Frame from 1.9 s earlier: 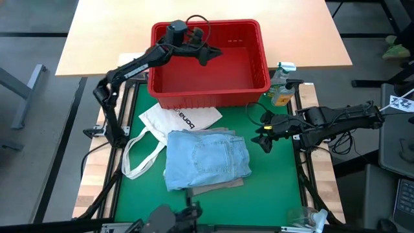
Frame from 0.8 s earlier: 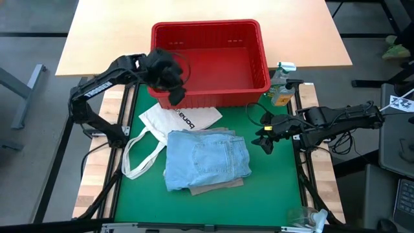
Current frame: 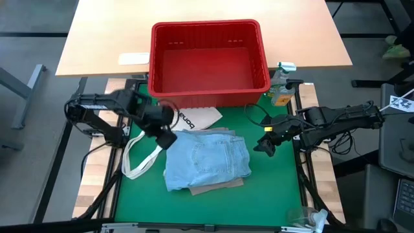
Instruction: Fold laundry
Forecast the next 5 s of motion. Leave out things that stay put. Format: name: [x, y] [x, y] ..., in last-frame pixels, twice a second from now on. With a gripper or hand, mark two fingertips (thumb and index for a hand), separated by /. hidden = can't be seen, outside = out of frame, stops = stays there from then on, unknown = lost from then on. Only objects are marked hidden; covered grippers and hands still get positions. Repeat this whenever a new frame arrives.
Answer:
robot's left gripper: [162, 138]/[168, 142] [151, 162]/[156, 167] [163, 167]/[167, 171] [170, 161]/[174, 165] [171, 160]/[176, 162] [168, 161]/[173, 164] [172, 163]/[177, 165] stops
robot's right gripper: [253, 149]/[257, 143] [253, 150]/[257, 143] [253, 147]/[257, 140] [252, 146]/[257, 140] [252, 146]/[257, 140] [260, 146]/[267, 140] [251, 152]/[257, 148] [252, 154]/[259, 151] [241, 155]/[247, 152] [235, 159]/[241, 156] [234, 159]/[237, 157]

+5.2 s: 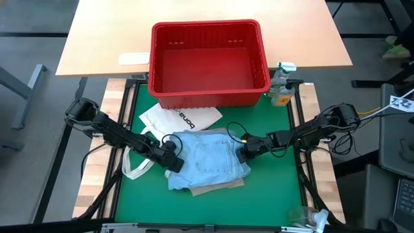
robot's left gripper: [173, 167]/[178, 169] [174, 168]/[179, 170] [181, 168]/[182, 168] [183, 168]/[184, 168] [185, 165]/[185, 165] [179, 168]/[180, 169] [169, 168]/[174, 170] [176, 174]/[183, 176] [186, 171]/[192, 171] [193, 164]/[194, 164] [196, 162]/[196, 162]
robot's right gripper: [235, 158]/[236, 158] [235, 157]/[235, 157] [233, 156]/[233, 156] [227, 154]/[227, 154] stops

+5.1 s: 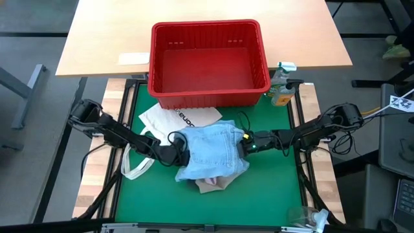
stack of folded clothes with blue denim shorts: [212, 154] [210, 157] [208, 160] [208, 161] [208, 160] [210, 159] [213, 158] [215, 156] [217, 154] [216, 149] [214, 143]
robot's left gripper: [196, 162]/[196, 162] [189, 168]/[191, 168] [177, 174]/[182, 176] [167, 176]/[173, 179] [176, 171]/[182, 173] [184, 171]/[190, 170] [194, 167]/[200, 166] [204, 162]/[208, 161] [208, 160]/[209, 160] [208, 155]/[208, 155] [207, 147]/[207, 147]
robot's right gripper: [224, 153]/[224, 153] [225, 153]/[225, 153] [225, 154]/[225, 154] [225, 154]/[226, 154] [225, 154]/[226, 154] [225, 154]/[226, 154] [226, 154]/[226, 154] [226, 154]/[226, 154] [224, 153]/[224, 153] [222, 149]/[222, 149] [220, 144]/[220, 144]

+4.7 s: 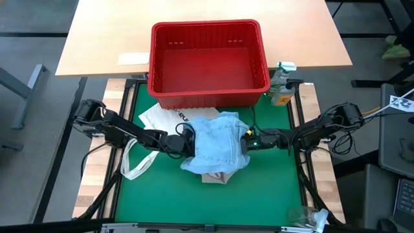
stack of folded clothes with blue denim shorts: [215, 146] [213, 140] [211, 129] [207, 112] [205, 97] [206, 82] [204, 68] [198, 55] [195, 50] [200, 56] [204, 62]
robot's left gripper: [208, 151]/[208, 151] [206, 145]/[206, 145] [204, 135]/[204, 135] [201, 120]/[201, 120] [202, 108]/[202, 107] [200, 92]/[200, 92] [196, 77]/[196, 77] [188, 63]/[188, 62] [186, 55]/[186, 55] [189, 64]/[189, 63] [186, 66]/[187, 66]
robot's right gripper: [222, 147]/[222, 147] [218, 142]/[218, 141] [215, 132]/[215, 132] [212, 115]/[212, 115] [210, 101]/[210, 101] [212, 88]/[212, 88] [212, 74]/[212, 74] [205, 60]/[205, 60] [204, 50]/[204, 51] [219, 58]/[220, 58] [230, 66]/[231, 66]

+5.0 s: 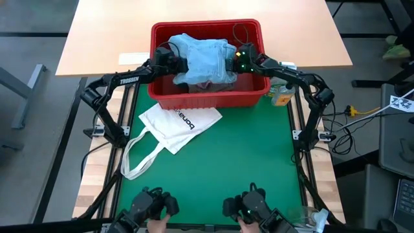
hand on the left: [169, 215]/[156, 206] [165, 212]/[152, 203] [162, 209]/[148, 200] [161, 208]/[148, 199] [162, 207]/[149, 198] [162, 215]/[150, 204] [165, 221]/[154, 210] [164, 208]/[153, 200] [161, 200]/[151, 192] [165, 206]/[155, 197] [169, 211]/[160, 202]
hand on the right: [239, 217]/[252, 208] [241, 212]/[256, 204] [243, 207]/[259, 200] [247, 205]/[263, 197] [250, 208]/[264, 197] [247, 216]/[259, 203] [237, 215]/[247, 202] [228, 202]/[239, 191] [226, 199]/[236, 188] [223, 206]/[233, 194] [220, 214]/[229, 200]
robot's left gripper: [186, 66]/[187, 66] [184, 66]/[186, 66] [179, 62]/[182, 62] [179, 60]/[182, 60] [178, 55]/[181, 55] [176, 39]/[180, 40] [192, 52]/[194, 54] [186, 59]/[189, 61] [180, 60]/[184, 62] [182, 49]/[185, 51] [196, 67]/[198, 70]
robot's right gripper: [230, 66]/[231, 66] [232, 66]/[233, 66] [235, 61]/[240, 62] [237, 55]/[241, 55] [241, 41]/[246, 40] [233, 54]/[237, 52] [219, 66]/[222, 63] [213, 62]/[216, 59] [215, 61]/[219, 58] [214, 51]/[217, 48] [204, 67]/[207, 64]

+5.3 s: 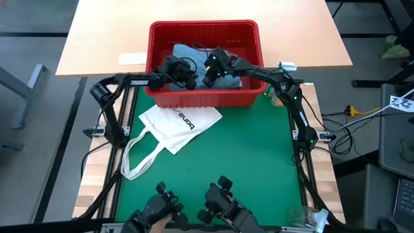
hand on the left: [171, 215]/[162, 205] [169, 209]/[159, 200] [166, 203]/[155, 195] outside outside outside outside outside outside outside outside
hand on the right: [218, 218]/[227, 203] [222, 214]/[233, 199] [226, 209]/[238, 195] outside outside outside outside outside outside outside outside
robot's left gripper: [195, 73]/[197, 76] [193, 68]/[195, 70] [187, 51]/[190, 53] [182, 52]/[185, 54] [182, 52]/[186, 54] [170, 32]/[174, 35] [152, 71]/[153, 71] [170, 105]/[170, 105] [170, 118]/[170, 118] [162, 120]/[162, 120] [166, 126]/[166, 126]
robot's right gripper: [208, 74]/[211, 71] [207, 68]/[209, 65] [215, 56]/[218, 53] [221, 63]/[224, 59] [222, 64]/[225, 61] [226, 45]/[230, 42] [231, 66]/[233, 61] [236, 111]/[236, 105] [250, 130]/[250, 125] [261, 132]/[261, 127] [263, 137]/[263, 133]

